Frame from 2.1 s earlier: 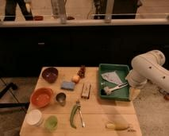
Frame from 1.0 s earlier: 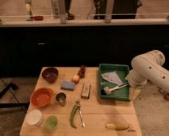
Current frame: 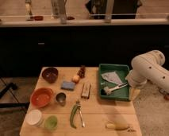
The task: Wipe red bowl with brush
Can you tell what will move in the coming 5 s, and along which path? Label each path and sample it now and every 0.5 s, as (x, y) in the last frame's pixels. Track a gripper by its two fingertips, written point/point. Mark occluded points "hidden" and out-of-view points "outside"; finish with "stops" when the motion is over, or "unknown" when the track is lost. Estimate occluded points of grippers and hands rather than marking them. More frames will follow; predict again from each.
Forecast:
robot's right gripper: (131, 99)/(125, 80) (129, 97)/(123, 78) (122, 92)/(113, 75) (122, 92)/(113, 75) (122, 89)/(112, 73) (122, 85)/(110, 73) (124, 86)/(110, 76) (124, 86)/(110, 76) (124, 89)/(109, 80) (124, 91)/(109, 83) (123, 91)/(109, 83)

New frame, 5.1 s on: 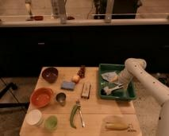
white dish brush: (113, 89) (113, 89) (113, 89) (113, 89) (113, 89) (113, 89) (114, 90) (114, 92) (114, 92) (114, 92) (114, 89)
green plastic tray: (117, 82) (117, 82) (117, 82) (117, 82) (117, 82) (117, 82) (117, 82) (117, 83) (117, 85) stops
robot's right gripper: (123, 91)/(109, 83) (124, 91)/(109, 84) (125, 92)/(110, 85) (125, 92)/(110, 85) (126, 92)/(111, 86) (124, 91)/(112, 87) (120, 89)/(117, 89) (119, 90)/(118, 89) (119, 90)/(118, 89) (118, 85)/(117, 85) (118, 81)/(117, 80)

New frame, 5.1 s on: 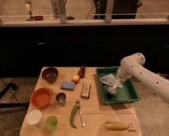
white dish brush: (114, 88) (114, 85) (115, 82) (107, 81) (100, 81) (92, 80) (87, 80) (87, 80) (81, 80) (72, 80) (62, 80)
robot's right gripper: (119, 80)/(118, 79) (122, 77)/(121, 77) (122, 76)/(121, 75) (117, 74)/(116, 73) (110, 72)/(109, 72) (98, 72)/(97, 71) (94, 71)/(93, 71) (94, 71)/(93, 71) (88, 72)/(88, 71) (81, 71)/(81, 70) (71, 72)/(70, 71)

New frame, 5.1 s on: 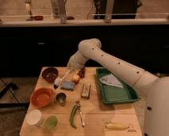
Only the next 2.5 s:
white dish brush: (60, 80) (57, 81) (57, 82) (52, 86) (47, 90) (42, 93)
robot's right gripper: (69, 72)/(68, 71) (65, 74)/(64, 73) (65, 74)/(64, 73) (57, 75)/(56, 75) (50, 79)/(49, 78) (49, 84)/(48, 84)

